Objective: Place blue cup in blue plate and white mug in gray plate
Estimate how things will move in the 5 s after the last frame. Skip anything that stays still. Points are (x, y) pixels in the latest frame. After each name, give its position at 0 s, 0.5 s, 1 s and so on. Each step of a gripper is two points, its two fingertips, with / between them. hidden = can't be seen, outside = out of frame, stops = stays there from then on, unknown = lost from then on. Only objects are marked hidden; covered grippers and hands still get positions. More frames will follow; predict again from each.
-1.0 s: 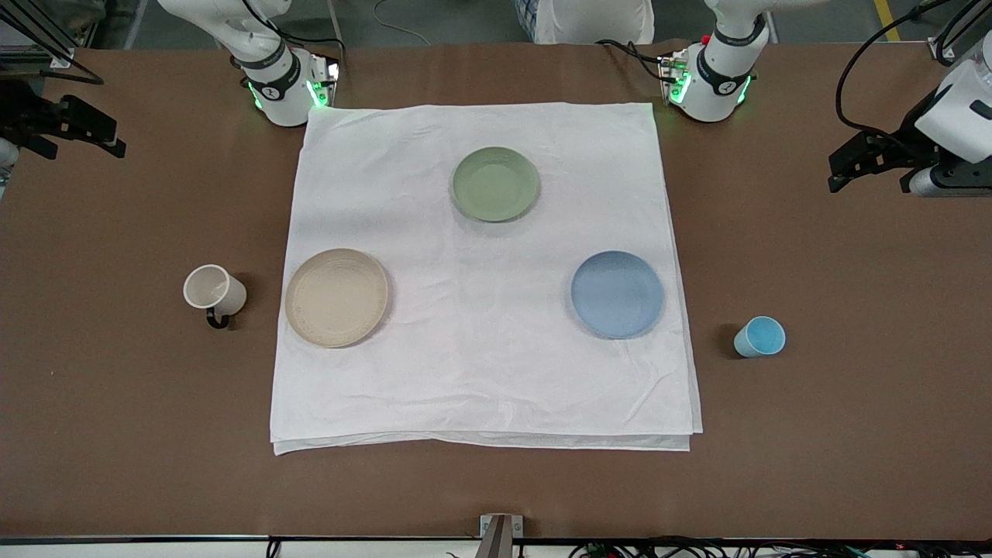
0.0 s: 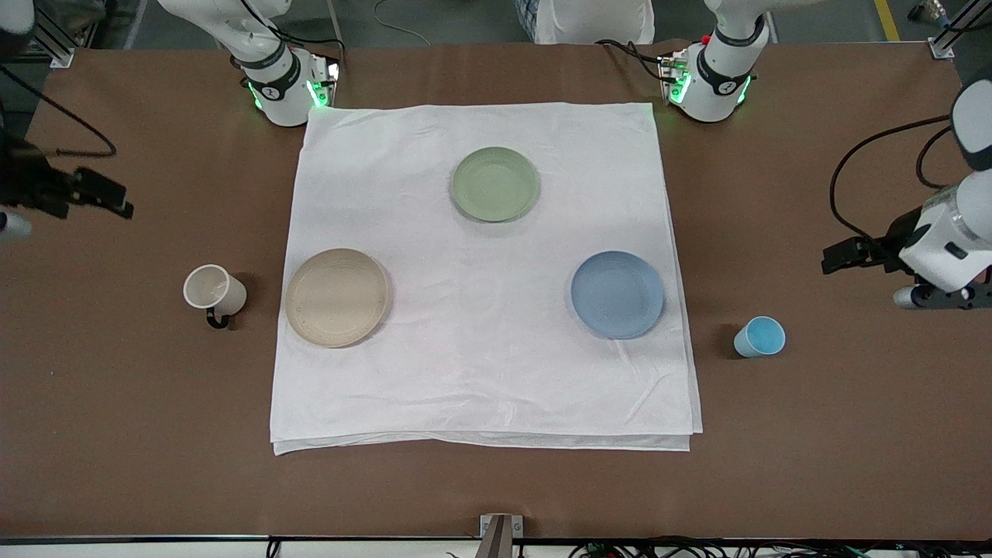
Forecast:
white mug with black handle: (215, 291) (215, 291) (215, 291) (215, 291) (215, 282) (269, 279) (321, 276) stops
blue cup: (759, 336) (759, 336) (759, 336) (759, 336) (712, 317) (665, 306) (618, 295) stops
robot's left gripper: (825, 269)/(881, 268) (787, 322)/(834, 320) (762, 338)/(803, 336) (763, 338)/(778, 337) (728, 316)/(730, 316) (660, 292)/(662, 291) (626, 293)/(636, 292) (668, 312)/(712, 301) (779, 272)/(836, 259) (818, 196)/(883, 190) (810, 165)/(874, 160)
robot's right gripper: (71, 217)/(130, 217) (144, 324)/(191, 326) (183, 326)/(224, 327) (210, 320)/(228, 319) (208, 312)/(217, 312) (294, 306)/(302, 306) (311, 303)/(325, 304) (275, 296)/(316, 299) (154, 267)/(206, 265) (52, 236)/(116, 236) (60, 218)/(122, 218)

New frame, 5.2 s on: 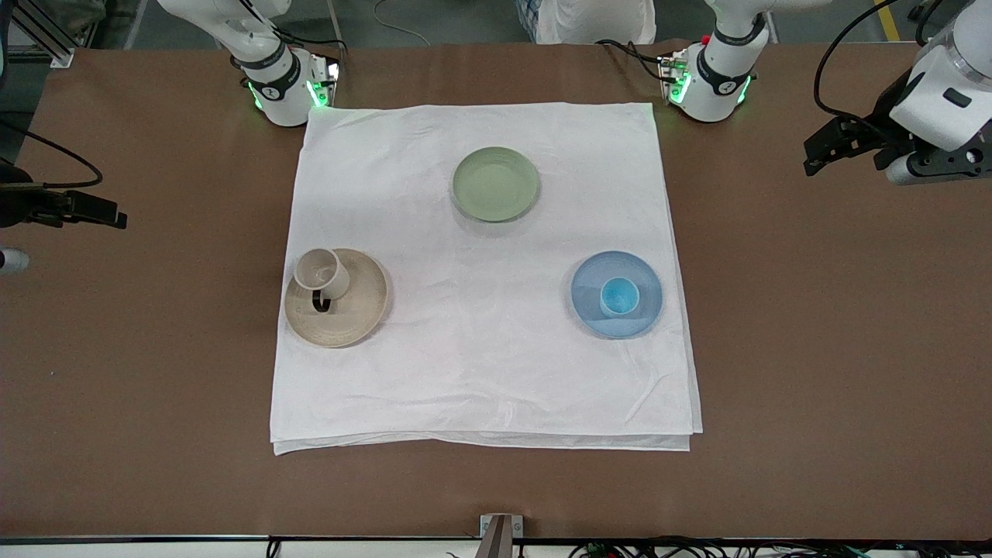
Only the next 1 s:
robot's right gripper: (65, 221)/(123, 221) (62, 197)/(120, 197) (53, 176)/(114, 176)

